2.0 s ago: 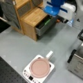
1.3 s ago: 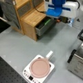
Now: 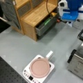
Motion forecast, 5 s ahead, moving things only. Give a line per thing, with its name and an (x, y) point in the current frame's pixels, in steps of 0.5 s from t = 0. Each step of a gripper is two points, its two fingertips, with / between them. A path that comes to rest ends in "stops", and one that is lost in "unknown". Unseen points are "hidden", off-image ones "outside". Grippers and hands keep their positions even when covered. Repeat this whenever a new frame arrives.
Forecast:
oven door with black frame: (82, 37) (82, 37) (82, 37) (82, 37) (81, 37) (79, 37) (77, 38) (74, 38) (73, 39) (71, 40) (71, 40)
gripper: (71, 22)/outside outside outside outside outside (82, 30)/outside (73, 29)/outside (68, 29)/(79, 28) (67, 28)/(77, 27) (65, 25)/(75, 25) (66, 26)/(76, 26)

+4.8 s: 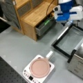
gripper: (65, 25)/(75, 25) (67, 27)/(78, 27) (67, 29)/(79, 27) (66, 31)/(78, 28) (67, 33)/(78, 28) (73, 35)/(82, 27) (79, 39)/outside (82, 44)/outside outside outside outside

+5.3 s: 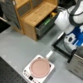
silver oven tray: hidden hidden (82, 46) (80, 44) (79, 44) stops
teal bowl: hidden hidden (82, 43) (82, 41) (82, 41) stops
gripper: outside outside (82, 42)/outside (79, 41)/(81, 38) (77, 41)/(81, 38) (74, 43)/(82, 36) (71, 42)/(80, 35) (70, 39)/(79, 32) (71, 38)/(82, 31) (72, 36)/(82, 30) (72, 38)/outside

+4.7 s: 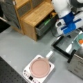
teal bowl: (82, 41) (82, 41) (82, 41) (82, 41) (82, 41) (82, 40) (82, 40) (81, 39) (79, 37) (76, 36) (74, 36)
orange toy carrot: (82, 42) (82, 42) (82, 42) (82, 42) (82, 42) (82, 42) (80, 41) (79, 41) (76, 39) (72, 37) (70, 37)
gripper: (71, 37)/(82, 31) (73, 38)/outside (72, 39)/outside (71, 40)/outside (71, 41)/outside (71, 41)/(82, 39) (75, 40)/(76, 40) (74, 39)/(75, 39) (72, 37)/(73, 37) (68, 35)/(68, 34) (65, 33)/(65, 33)

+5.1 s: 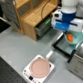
teal bowl: (74, 36) (74, 34) (72, 33) (64, 34) (54, 36) (43, 37) (33, 38) (25, 40) (19, 42) (19, 45) (20, 47)
orange toy carrot: (70, 37) (69, 35) (67, 35) (60, 36) (50, 38) (40, 39) (30, 40) (22, 42) (18, 45) (18, 48) (20, 51)
gripper: (65, 33)/(65, 33) (65, 30)/(65, 30) (63, 28)/(63, 28) (57, 28)/(57, 28) (47, 30)/(48, 30) (37, 31)/(37, 31) (28, 32)/(28, 32) (19, 34)/(19, 34) (13, 37)/(13, 37) (13, 39)/(13, 40) (15, 44)/(15, 44)

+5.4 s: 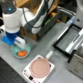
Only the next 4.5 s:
teal bowl: (21, 50) (22, 51) (23, 52) (21, 52) stops
orange toy carrot: (22, 54) (23, 55) (24, 56) (23, 55) stops
gripper: (15, 45)/(15, 45) (16, 46)/(16, 46) (16, 47)/(17, 47) (15, 47)/(18, 49) (12, 45)/(20, 50) (9, 43)/(17, 49) (7, 39)/(15, 45) (10, 36)/(18, 42) (20, 34)/(28, 41) (29, 35)/(38, 41)

